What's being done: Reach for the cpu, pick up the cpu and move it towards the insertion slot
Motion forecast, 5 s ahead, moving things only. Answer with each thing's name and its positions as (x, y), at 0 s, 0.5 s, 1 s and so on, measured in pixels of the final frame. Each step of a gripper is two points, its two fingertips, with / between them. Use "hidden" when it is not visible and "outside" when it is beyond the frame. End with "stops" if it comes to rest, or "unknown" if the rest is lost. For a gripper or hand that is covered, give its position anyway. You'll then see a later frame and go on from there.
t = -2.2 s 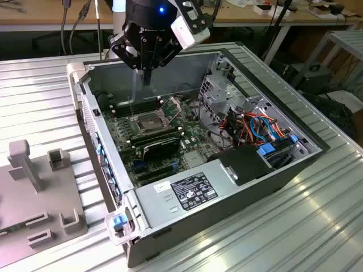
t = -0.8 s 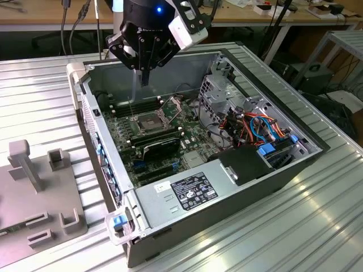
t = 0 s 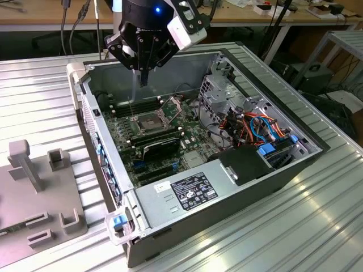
gripper: (143, 84)/(143, 84) (143, 84)/(142, 84) (142, 84)/(142, 84) (141, 84)/(140, 84) (140, 85)/(139, 85) (139, 85)/(138, 85) (137, 85)/(137, 85) (136, 85)/(136, 85) (135, 85)/(135, 85) stops

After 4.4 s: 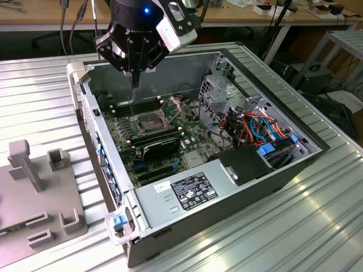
gripper: (135, 86)/(134, 86) (134, 86)/(133, 86) (132, 86)/(132, 86) (131, 87)/(131, 87) (129, 87)/(129, 87) (128, 87)/(128, 87) (127, 87)/(127, 87) (125, 88)/(124, 88) (122, 88)/(121, 89) (120, 89)/(120, 89) (119, 89)/(118, 89)

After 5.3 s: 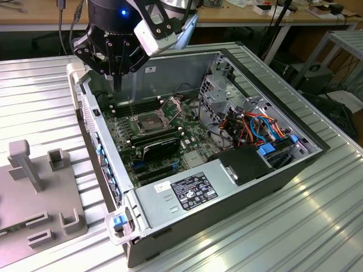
gripper: (118, 89)/(117, 89) (116, 90)/(116, 90) (115, 90)/(114, 90) (112, 91)/(112, 91) (110, 91)/(110, 91) (109, 91)/(108, 91) (107, 92)/(106, 92) (104, 92)/(104, 92) (102, 93)/(102, 93) (101, 93)/(100, 93) (99, 94)/(98, 94)

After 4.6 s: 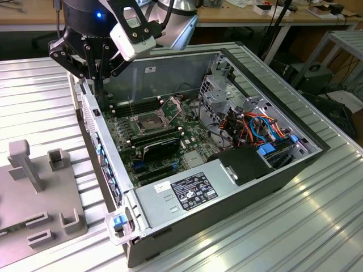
gripper: (100, 93)/(100, 93) (98, 94)/(98, 94) (97, 94)/(96, 94) (94, 95)/(94, 95) (92, 95)/(92, 95) (90, 96)/(90, 96) (88, 96)/(87, 96) (85, 97)/(85, 97) (82, 98)/(82, 98) (79, 98)/(79, 98) (77, 99)/(77, 99)

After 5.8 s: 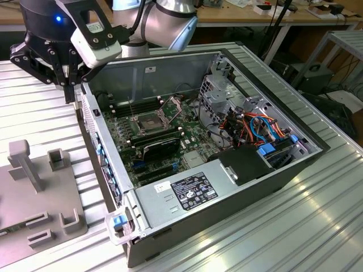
gripper: (73, 100)/(72, 100) (71, 100)/(70, 100) (68, 101)/(68, 101) (65, 101)/(64, 101) (61, 102)/(60, 102) (52, 104)/(52, 104) (43, 105)/(42, 105) (33, 107)/(32, 107) (26, 109)/(25, 109) (22, 109)/(22, 109) (20, 111)/(19, 111)

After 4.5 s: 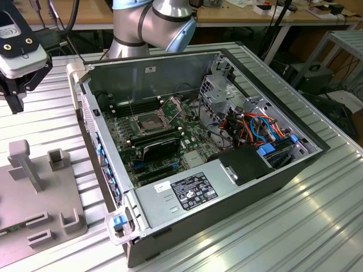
gripper: (22, 109)/(22, 109) (20, 111)/(19, 111) (17, 112)/(16, 112) (13, 113)/(13, 113) (6, 114)/(6, 114) outside outside outside outside outside outside

